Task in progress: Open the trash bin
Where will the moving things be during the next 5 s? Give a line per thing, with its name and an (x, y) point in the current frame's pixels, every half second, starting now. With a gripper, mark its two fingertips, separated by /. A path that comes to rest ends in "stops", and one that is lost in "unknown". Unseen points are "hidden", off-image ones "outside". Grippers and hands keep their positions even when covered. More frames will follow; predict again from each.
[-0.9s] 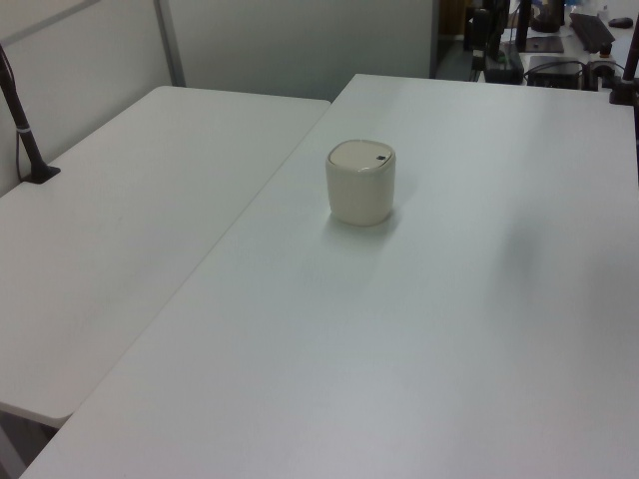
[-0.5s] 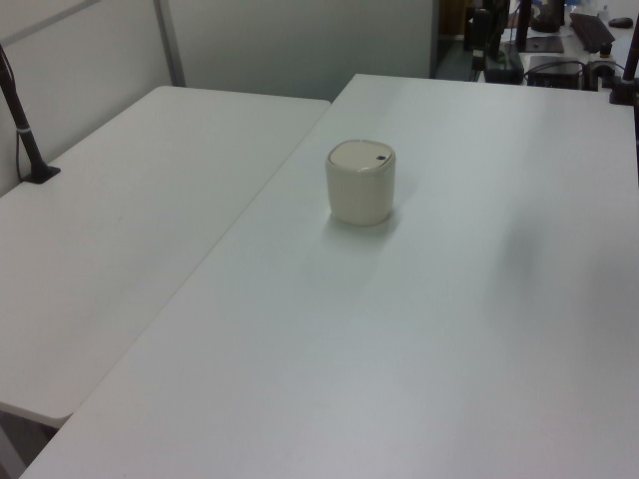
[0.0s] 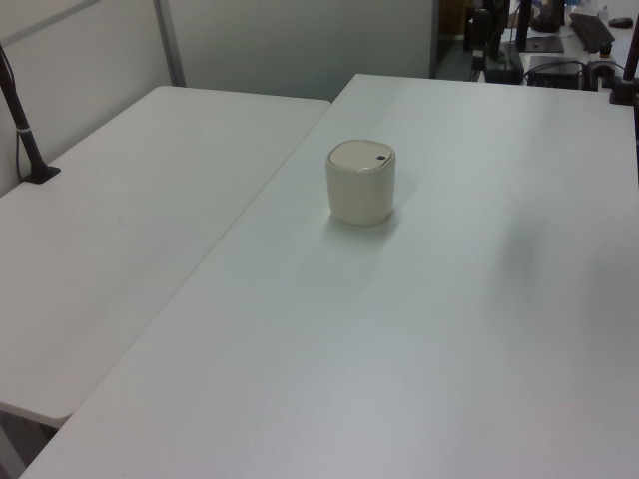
gripper: (493, 56)/(479, 70) (493, 56)/(479, 70) (494, 55)/(480, 70) (499, 56)/(485, 70) (498, 55)/(485, 69) (486, 62)/(472, 76) (471, 81)/(459, 96) (407, 106)/(402, 111) (372, 118)/(370, 120) (355, 145)/(353, 148) (366, 155)/(365, 156)

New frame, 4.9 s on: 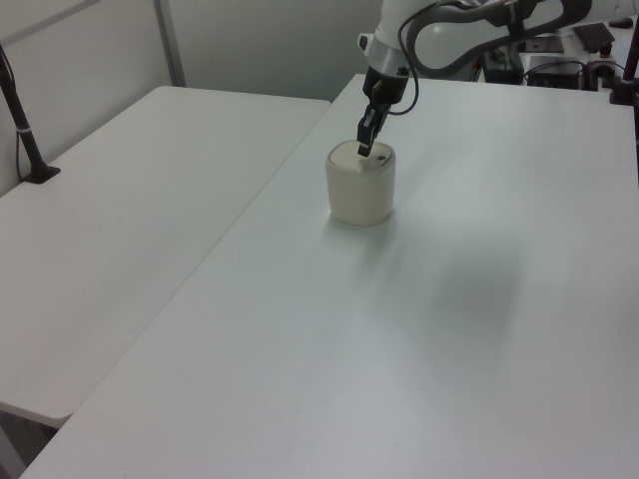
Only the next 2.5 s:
gripper: (364, 155)/(363, 156) (369, 158)/(369, 159) (381, 144)/(380, 146) (454, 86)/(445, 100) (489, 47)/(475, 62) (495, 46)/(482, 61)

